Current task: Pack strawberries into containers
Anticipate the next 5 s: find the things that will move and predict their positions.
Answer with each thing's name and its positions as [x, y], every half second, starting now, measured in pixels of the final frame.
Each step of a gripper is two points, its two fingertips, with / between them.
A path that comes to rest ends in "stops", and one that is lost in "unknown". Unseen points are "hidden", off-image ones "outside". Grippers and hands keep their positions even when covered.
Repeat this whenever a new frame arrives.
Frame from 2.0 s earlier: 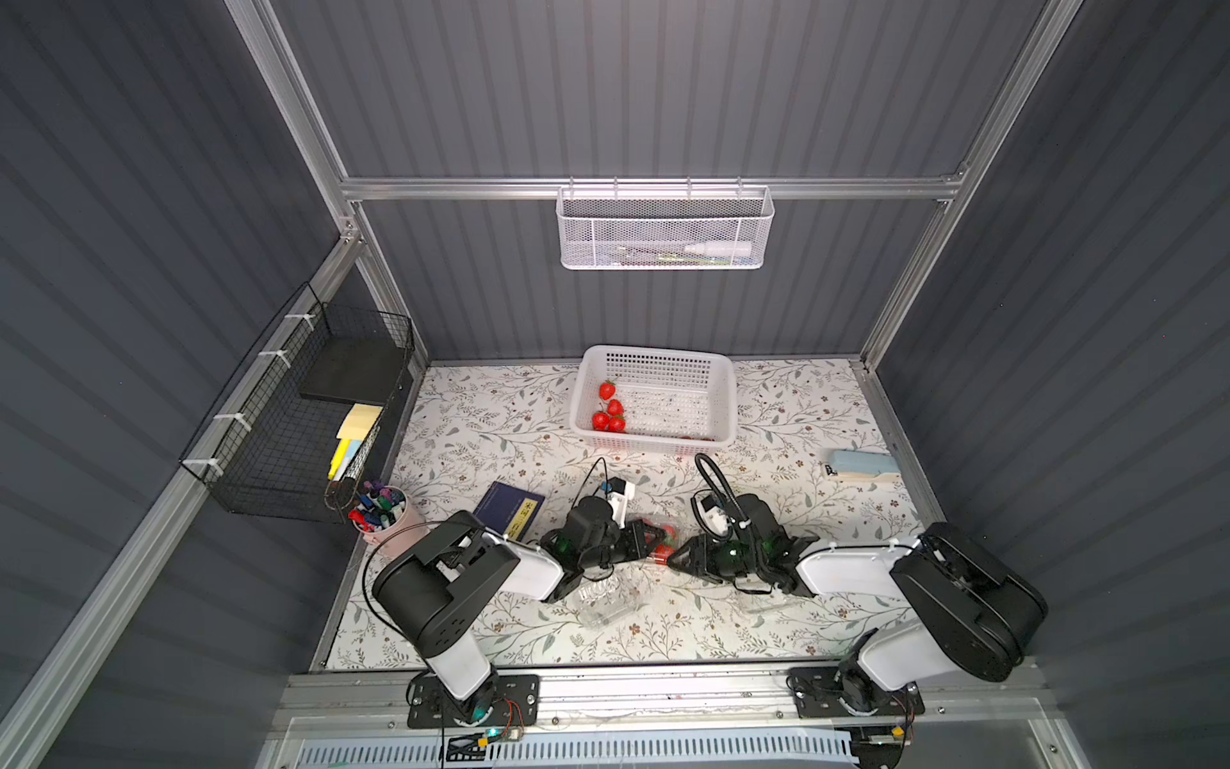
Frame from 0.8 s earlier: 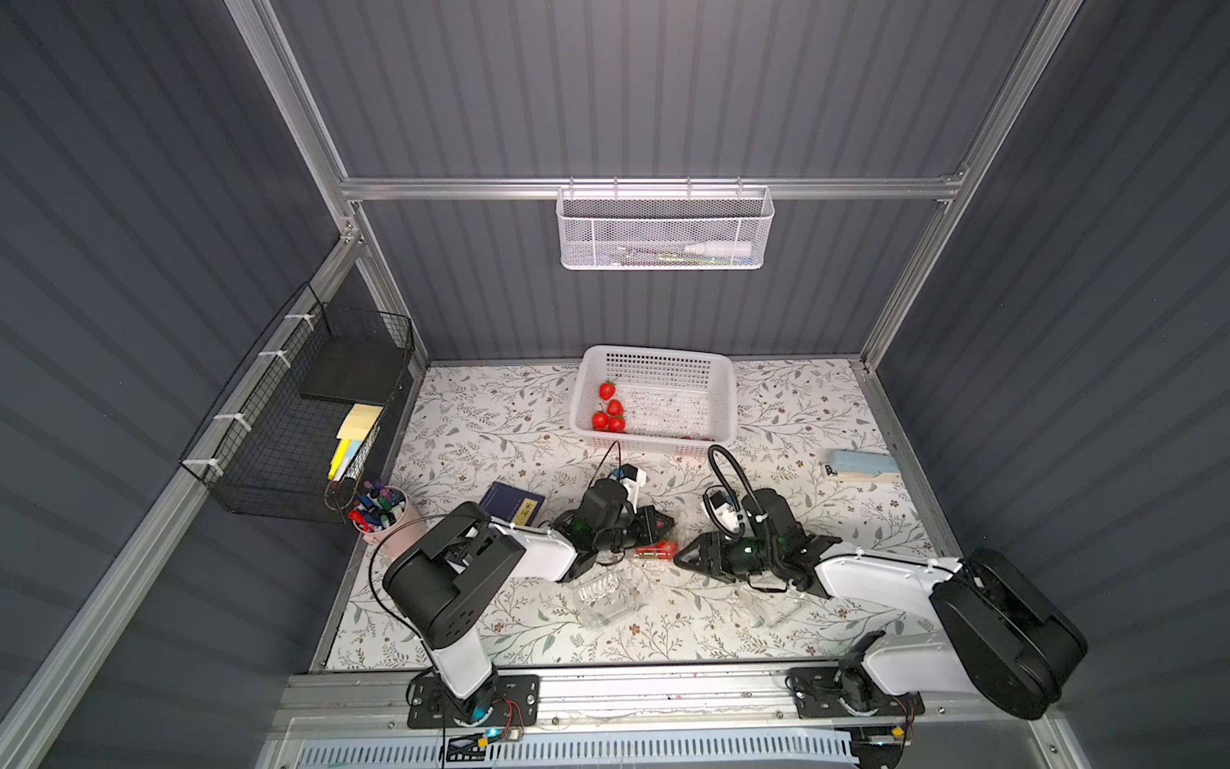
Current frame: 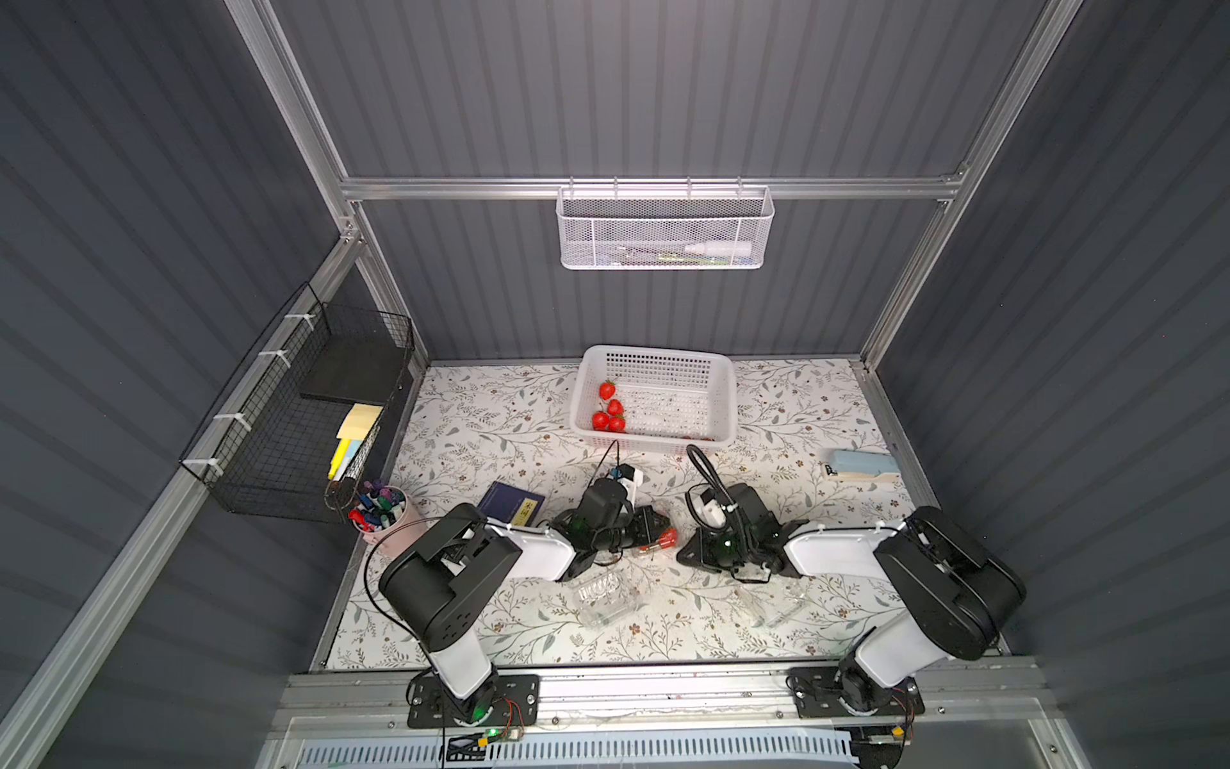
robot's left gripper: [667, 523]/[669, 523] [666, 517]/[669, 516] [666, 517]/[669, 516] [666, 519]/[668, 518] [667, 519]/[669, 519] [666, 520]/[668, 520] [667, 519]/[668, 519] [666, 520]/[668, 519] [666, 519]/[668, 519] [666, 519]/[667, 519] [667, 494]/[669, 494]
robot's right gripper: [677, 558]/[680, 559] [684, 532]/[692, 535] [676, 517]/[688, 526] [669, 518]/[676, 525] [670, 519]/[674, 523] [671, 525]/[678, 532] [671, 531]/[678, 539] [672, 535]/[681, 545] [671, 542]/[678, 550] [670, 540]/[676, 548] [675, 523]/[684, 529]

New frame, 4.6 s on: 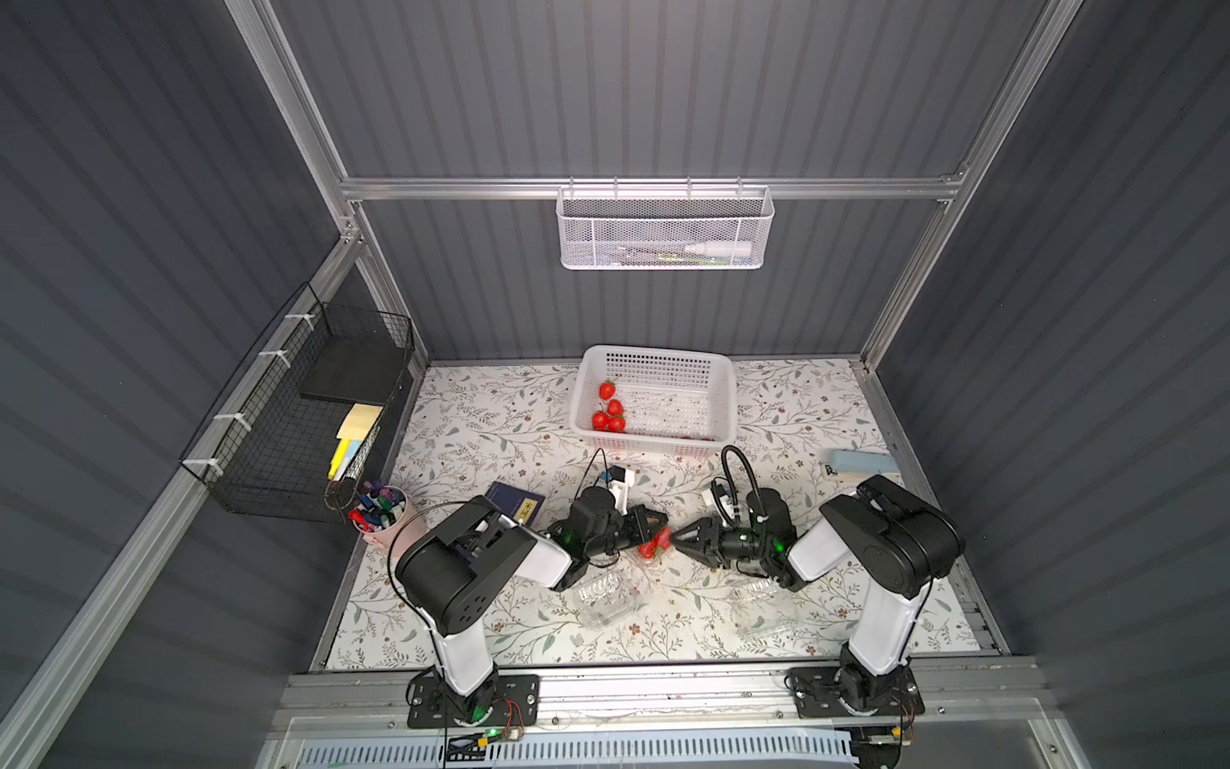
white plastic basket: [653, 398] [653, 398] [653, 398] [653, 398] [652, 414] stops
red strawberry: [607, 390] [607, 390] [607, 390] [607, 390] [598, 412] [590, 429] [592, 428] stops
red strawberry: [615, 408] [615, 408] [615, 408] [615, 408] [612, 426] [609, 440] [608, 436] [604, 417] stops
red strawberry: [617, 425] [617, 425] [617, 425] [617, 425] [615, 442] [613, 456] [611, 456] hidden hidden hidden hidden
red strawberry: [600, 421] [600, 421] [600, 421] [600, 421] [598, 438] [595, 452] [593, 451] [592, 438] stops
robot's left gripper: [666, 520]/[667, 519] [664, 480]/[666, 479] [610, 476]/[618, 473] [555, 434]/[584, 413] [558, 422]/[585, 402] [555, 412]/[584, 391] [557, 434]/[584, 415] [562, 444]/[589, 426] stops
robot's right gripper: [670, 540]/[676, 548] [679, 523]/[689, 528] [696, 491]/[700, 492] [661, 382]/[678, 383] [628, 431]/[642, 427] [642, 463]/[656, 460] [612, 450]/[633, 442] [599, 440]/[621, 429] [603, 421]/[626, 412] [603, 421]/[625, 414] [614, 429]/[628, 425]

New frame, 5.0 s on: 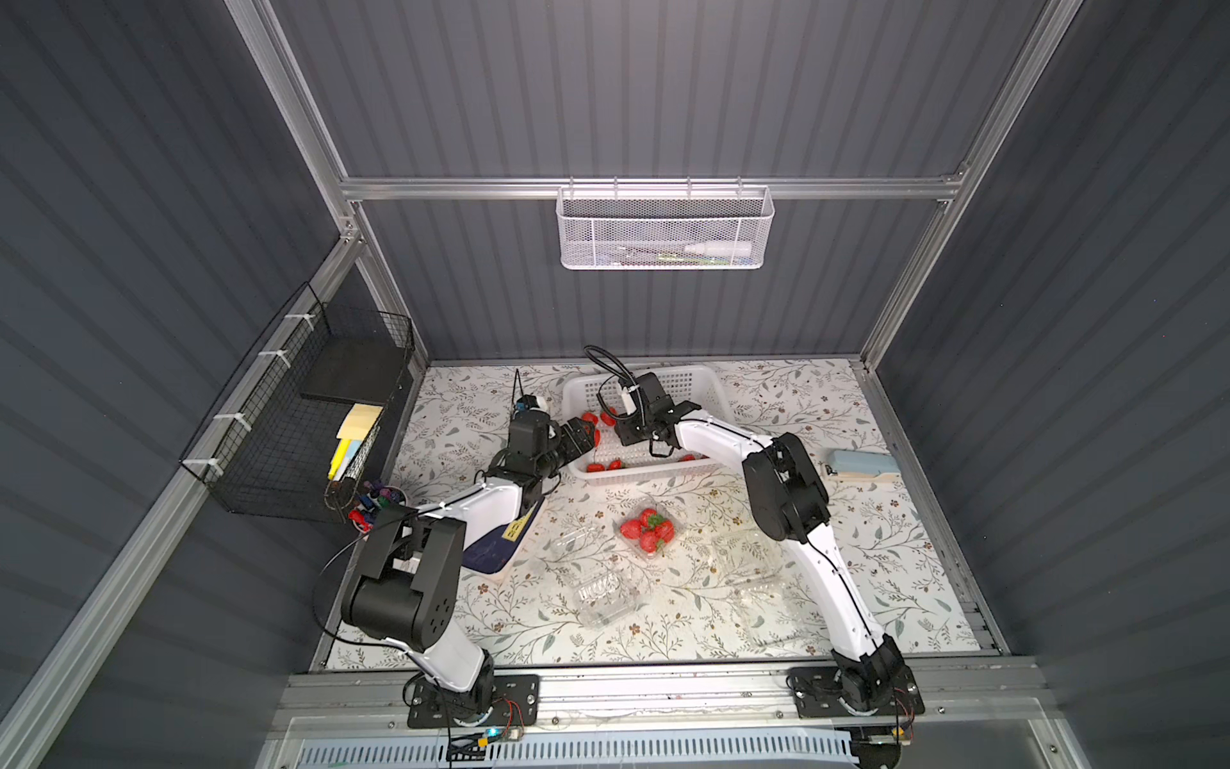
red strawberry: hidden hidden [617, 525] [619, 591] [642, 618] stops
robot's left gripper: [565, 441]/[592, 425] [563, 437]/[590, 421] [527, 427]/[557, 402] [504, 437]/[534, 408] [505, 442]/[535, 412] [510, 441]/[540, 412] [538, 439]/[564, 423] [555, 446]/[579, 433] stops
robot's right gripper: [614, 429]/[628, 425] [622, 408]/[637, 404] [606, 523]/[619, 513] [610, 600]/[622, 587] [615, 620]/[632, 599] [628, 513]/[646, 501] [608, 416]/[630, 408] [597, 420]/[619, 410] [594, 408]/[614, 400] [597, 417]/[612, 412] [603, 417]/[614, 413]

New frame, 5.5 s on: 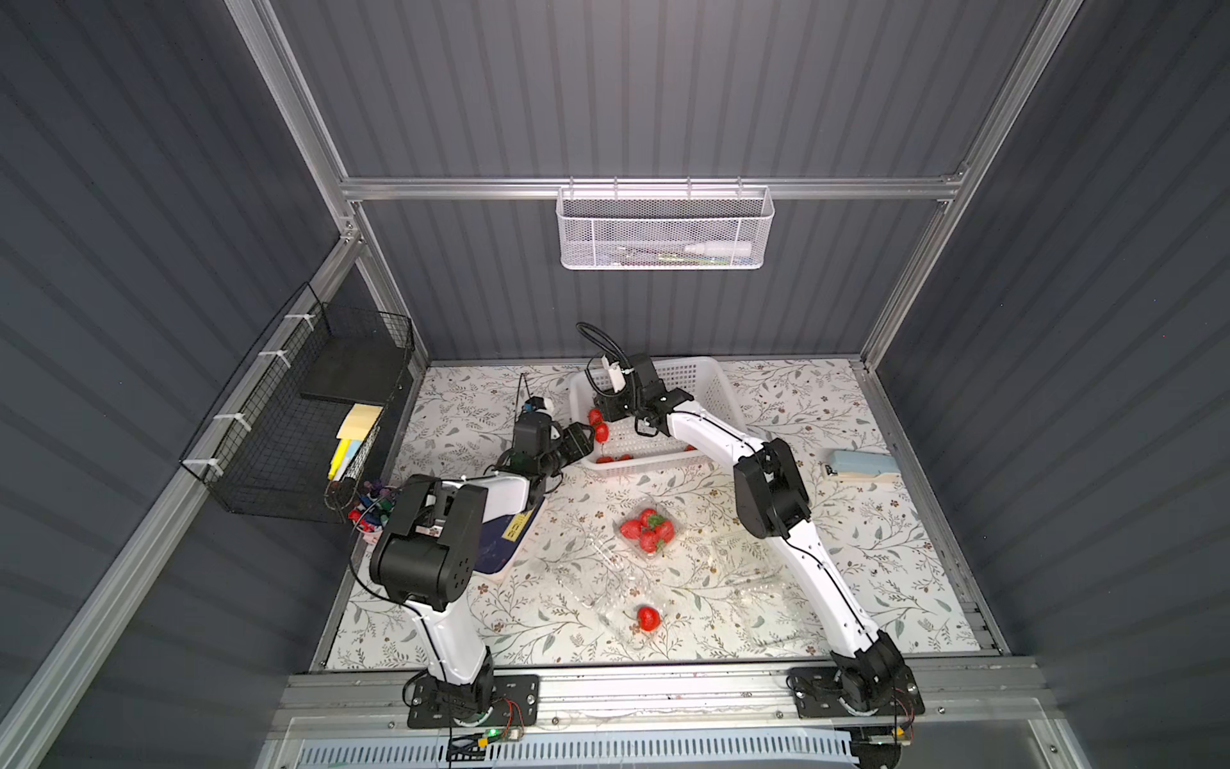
red strawberry: [596, 415] [617, 427] [621, 431] [621, 436] [621, 436] [621, 436] [621, 436] [621, 436] stops
red strawberry: hidden hidden hidden [637, 432] [640, 498] [630, 610] [631, 597] stops
red strawberry: [600, 433] [625, 442] [623, 452] stops
red strawberry: [625, 458] [655, 461] [650, 463] [650, 463] hidden [650, 463] stops
red strawberry: [605, 459] [630, 463] stops
robot's left gripper: [573, 440]/[594, 429] [605, 439]/[614, 435] [598, 449]/[618, 439] [580, 425]/[608, 411] [542, 413]/[570, 396] [537, 416]/[566, 397] [539, 417]/[568, 400] [565, 435]/[593, 420] [583, 443]/[610, 429] stops
robot's right gripper: [592, 402]/[612, 395] [608, 410]/[629, 404] [619, 416]/[634, 413] [631, 414]/[647, 411] [623, 513]/[637, 502] [625, 622]/[639, 603] [630, 555]/[648, 540] [623, 402]/[644, 395] [615, 438]/[636, 433] [605, 425]/[626, 421] [606, 426]/[619, 424]

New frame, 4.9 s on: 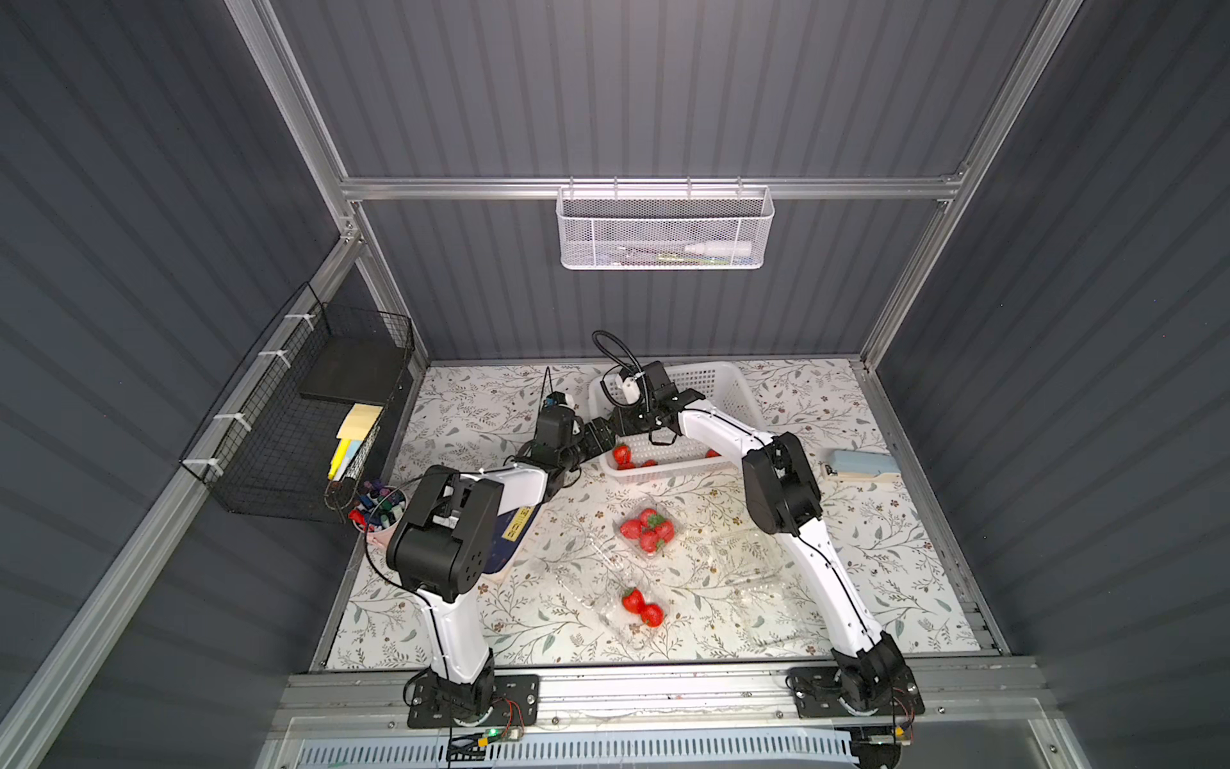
red strawberry: [621, 427] [628, 423] [640, 472] [636, 609] [636, 623] stops
robot's left gripper: [589, 439]/[615, 426] [587, 440]/[614, 427] [570, 411]/[598, 397] [546, 403]/[575, 385] [545, 407]/[573, 389] [550, 417]/[580, 399] [579, 428]/[610, 414] stops
robot's right gripper: [606, 426]/[619, 424] [620, 423]/[634, 421] [641, 451]/[657, 447] [628, 608]/[641, 595] [625, 626]/[641, 609] [630, 531]/[649, 518] [647, 385]/[669, 383] [632, 448]/[651, 443] [651, 473]/[669, 464] [648, 481]/[663, 473] [648, 469]/[663, 463]

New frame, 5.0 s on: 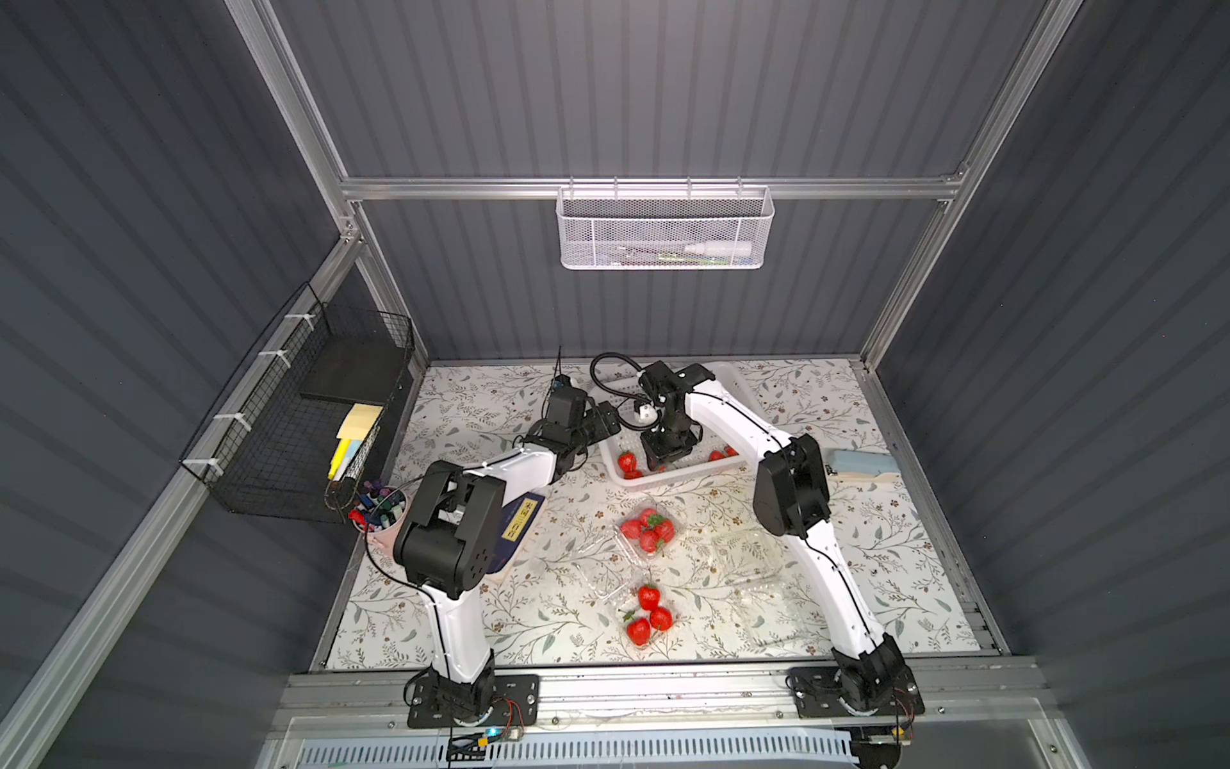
red strawberry: [657, 465] [659, 446] [633, 556] hidden hidden hidden [630, 609] stops
robot's left gripper: [587, 425]/[617, 411] [553, 396]/[586, 379] [529, 414]/[561, 394] [530, 426]/[562, 404] [530, 426]/[563, 405] [531, 427]/[563, 406] [529, 445]/[560, 425] [545, 455]/[553, 450] [553, 473]/[557, 470] stops
robot's right gripper: [648, 469]/[663, 463] [650, 449]/[667, 442] [625, 596]/[638, 583] [617, 607]/[631, 592] [620, 615]/[642, 593] [625, 607]/[646, 584] [630, 611]/[651, 587] [674, 576]/[676, 575] [684, 602]/[685, 601] [658, 575]/[659, 575] [638, 578]/[639, 577]

